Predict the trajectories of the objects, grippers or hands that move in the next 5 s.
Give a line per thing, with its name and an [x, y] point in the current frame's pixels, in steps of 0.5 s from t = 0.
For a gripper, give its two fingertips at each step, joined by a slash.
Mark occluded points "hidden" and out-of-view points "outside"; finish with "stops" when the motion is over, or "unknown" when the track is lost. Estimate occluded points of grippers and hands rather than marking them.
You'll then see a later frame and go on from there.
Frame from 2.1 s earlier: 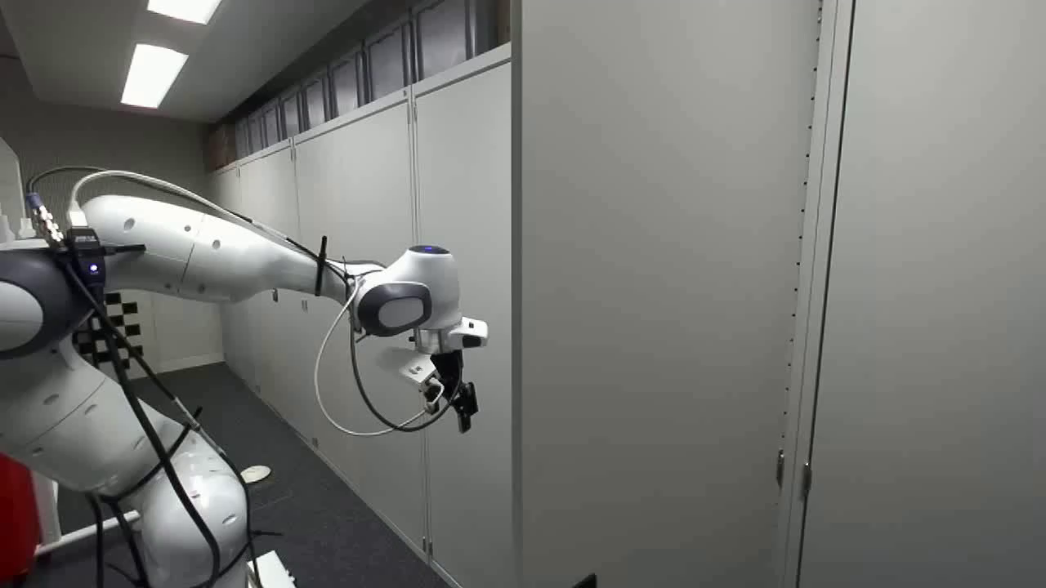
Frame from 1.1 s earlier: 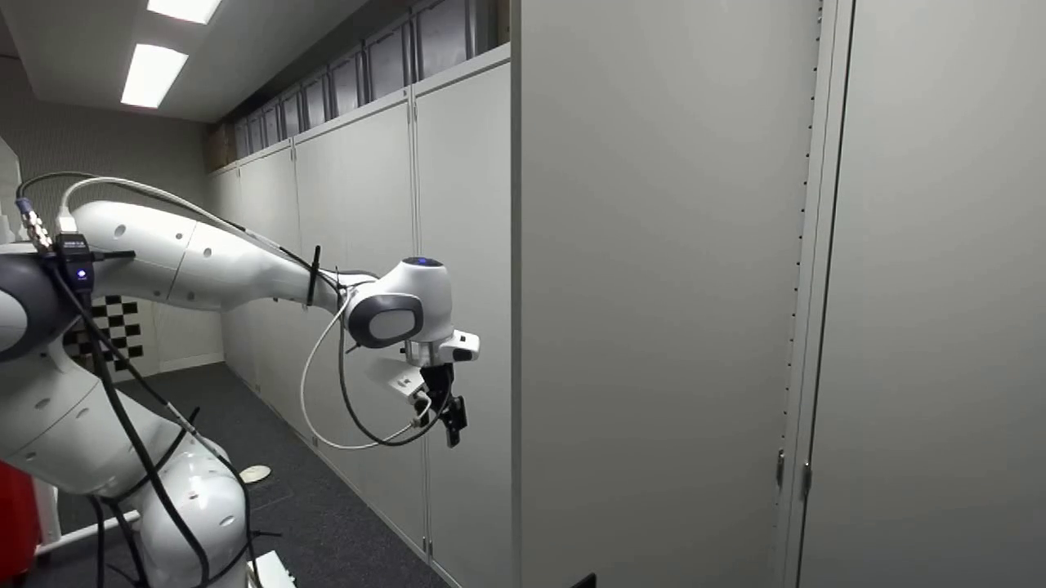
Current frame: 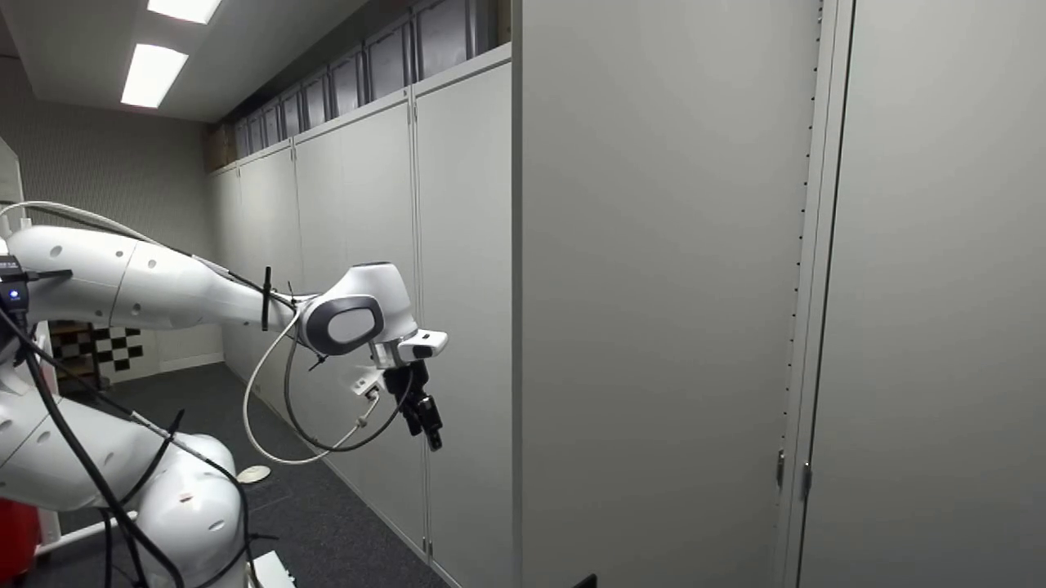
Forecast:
gripper: [439, 448]/[419, 434] [442, 441]/[425, 427] [447, 437]/[433, 423] [447, 436]/[439, 422] [445, 442]/[443, 426] [440, 450]/[444, 431] [435, 450]/[444, 432] [429, 452]/[443, 436] [420, 456]/[441, 440] [408, 458]/[436, 441] [409, 457]/[440, 437]

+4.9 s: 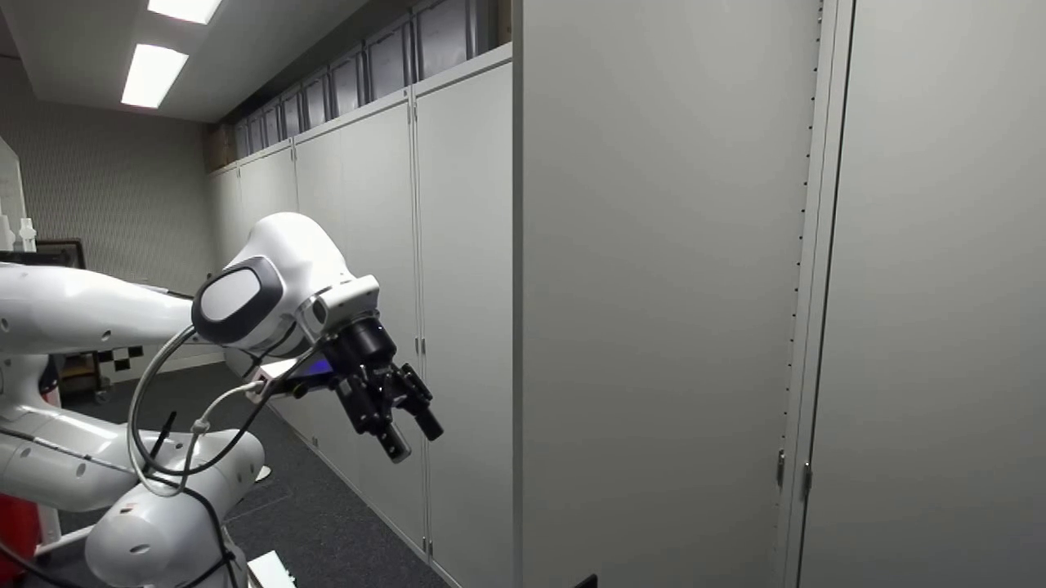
gripper: [407, 458]/[438, 438] [414, 460]/[446, 437] [416, 479]/[451, 451] [450, 476]/[476, 442] [471, 473]/[488, 439] [483, 468]/[494, 437] [493, 469]/[498, 438] [499, 473]/[500, 441] stops

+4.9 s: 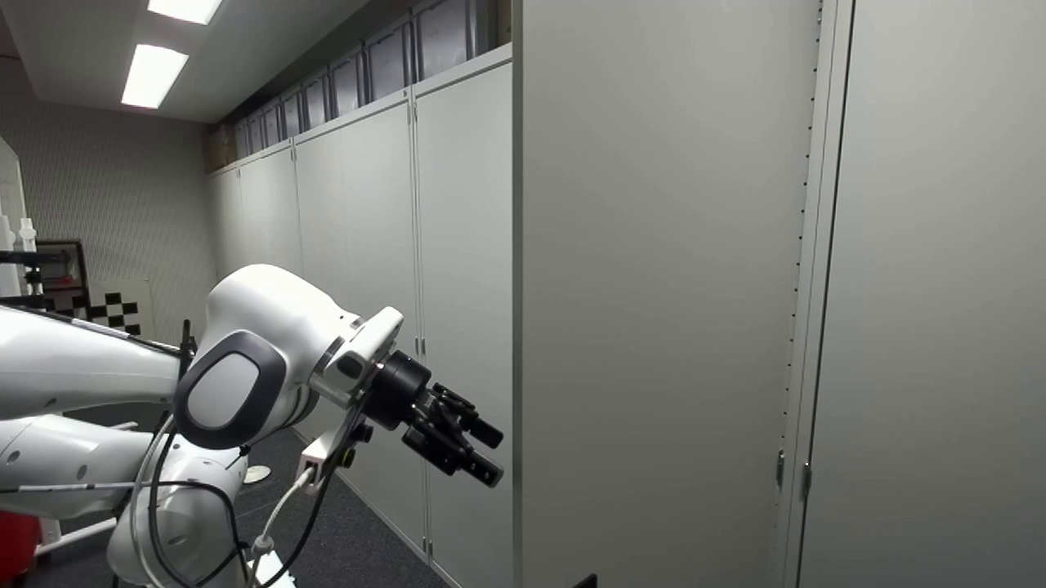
gripper: [502, 477]/[501, 443] [502, 477]/[501, 443] [500, 479]/[501, 444] [487, 487]/[495, 444] [499, 474]/[501, 434] [509, 460]/[503, 427] [522, 454]/[508, 424] [528, 451]/[511, 422] [536, 445]/[515, 419] [542, 443]/[517, 419] [543, 436]/[516, 414]

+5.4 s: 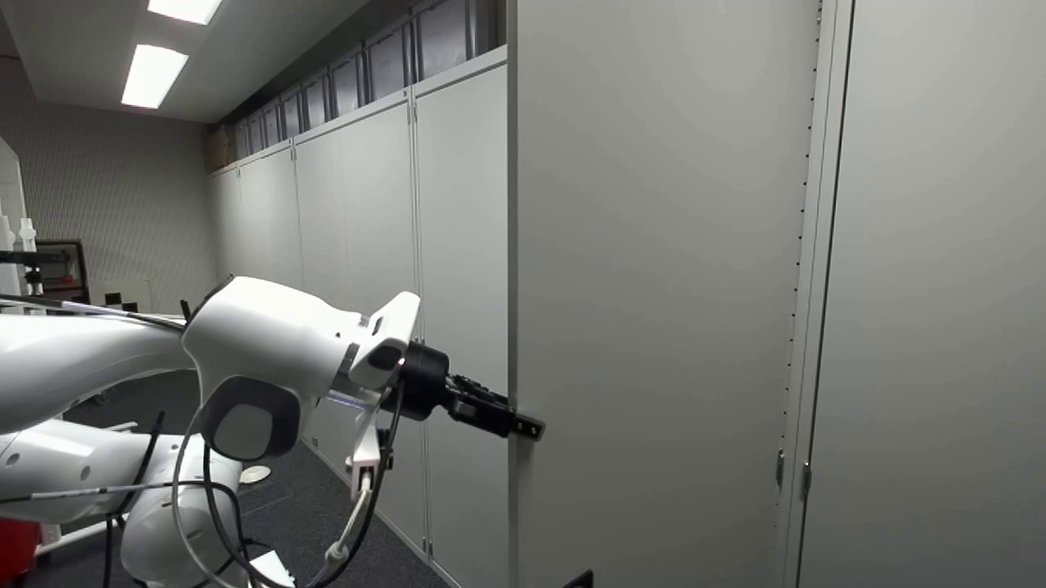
grey cabinet door: [655, 302] [653, 302] [651, 302] [649, 302] [646, 302] [644, 302] [642, 302] stops
gripper: [543, 431]/[516, 411] [541, 425]/[513, 406] [537, 420]/[509, 402] [535, 412]/[507, 397] [532, 399]/[505, 388] [529, 390]/[502, 382] [526, 386]/[499, 378] [519, 382]/[491, 376] [514, 368]/[488, 365] [512, 357]/[485, 358] [510, 353]/[483, 355]

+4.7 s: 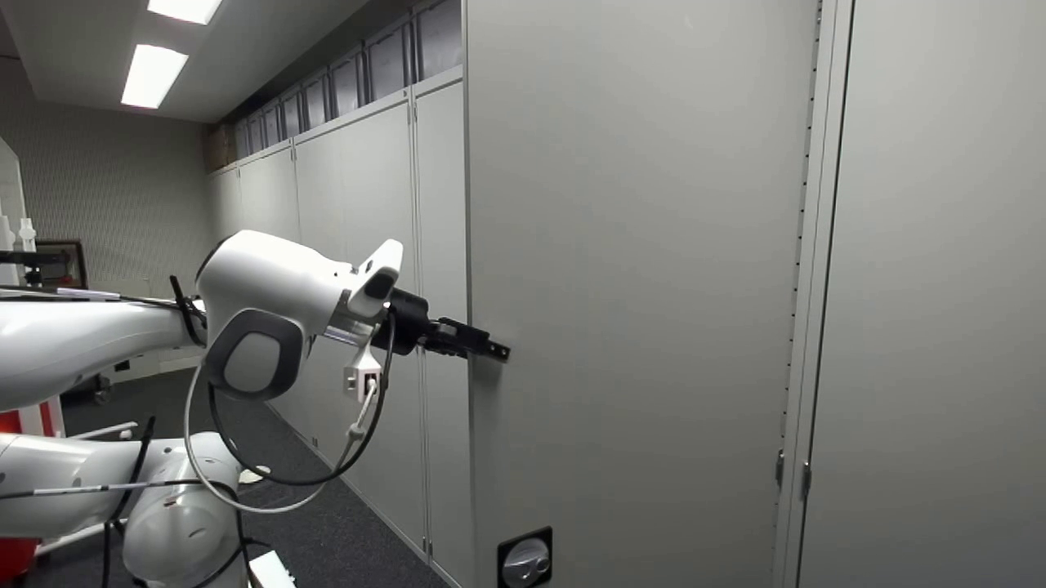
gripper: [511, 355]/[484, 357] [509, 351]/[482, 354] [505, 344]/[478, 349] [500, 336]/[473, 344] [497, 329]/[470, 338] [494, 325]/[466, 337] [491, 322]/[464, 334] [488, 315]/[461, 330] [486, 311]/[458, 327] [483, 307]/[456, 324] [479, 301]/[453, 321]

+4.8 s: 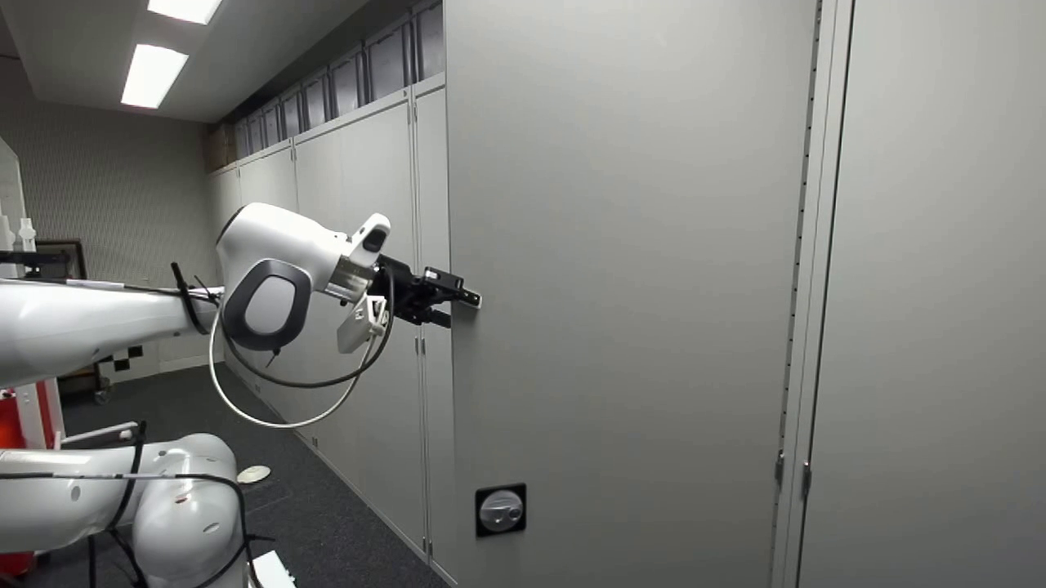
gripper: [480, 304]/[455, 322] [476, 299]/[451, 319] [472, 294]/[448, 315] [465, 290]/[443, 311] [461, 289]/[439, 309] stops

